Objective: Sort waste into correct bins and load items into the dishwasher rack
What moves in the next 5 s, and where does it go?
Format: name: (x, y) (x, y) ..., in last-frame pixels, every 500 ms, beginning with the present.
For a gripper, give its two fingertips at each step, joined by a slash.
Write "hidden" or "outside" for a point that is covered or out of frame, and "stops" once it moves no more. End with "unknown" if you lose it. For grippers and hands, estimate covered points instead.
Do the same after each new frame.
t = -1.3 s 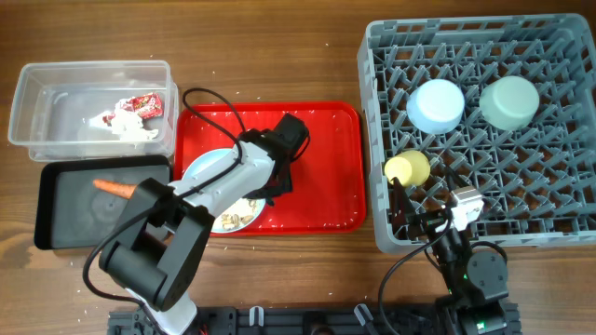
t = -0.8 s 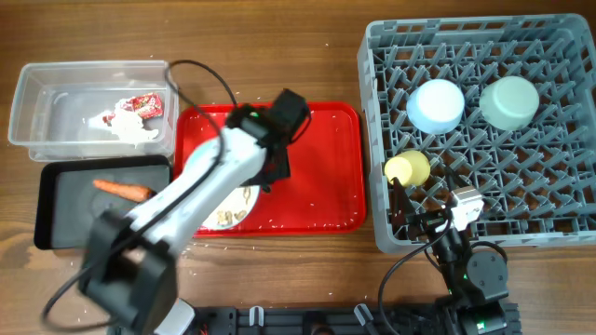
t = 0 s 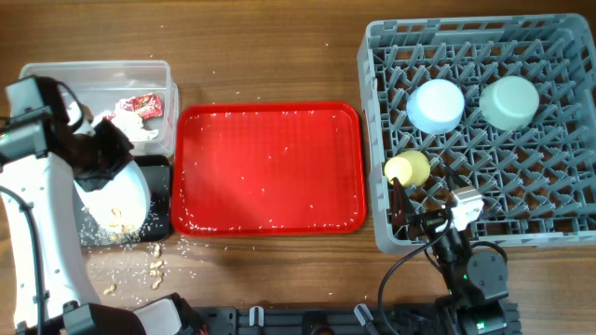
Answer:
light blue plate: (112, 192) (86, 183) (78, 168) (236, 95) (364, 47) (391, 67) (399, 72) stops
left gripper: (101, 181)/(108, 171) (73, 178)/(77, 170) (63, 171)/(66, 163) (228, 100)/(230, 91) (348, 56)/(352, 42) (336, 83)/(352, 54) (301, 132)/(293, 114) (244, 152)/(203, 149) (210, 165)/(153, 166) (205, 181)/(151, 182) (206, 180)/(152, 179)

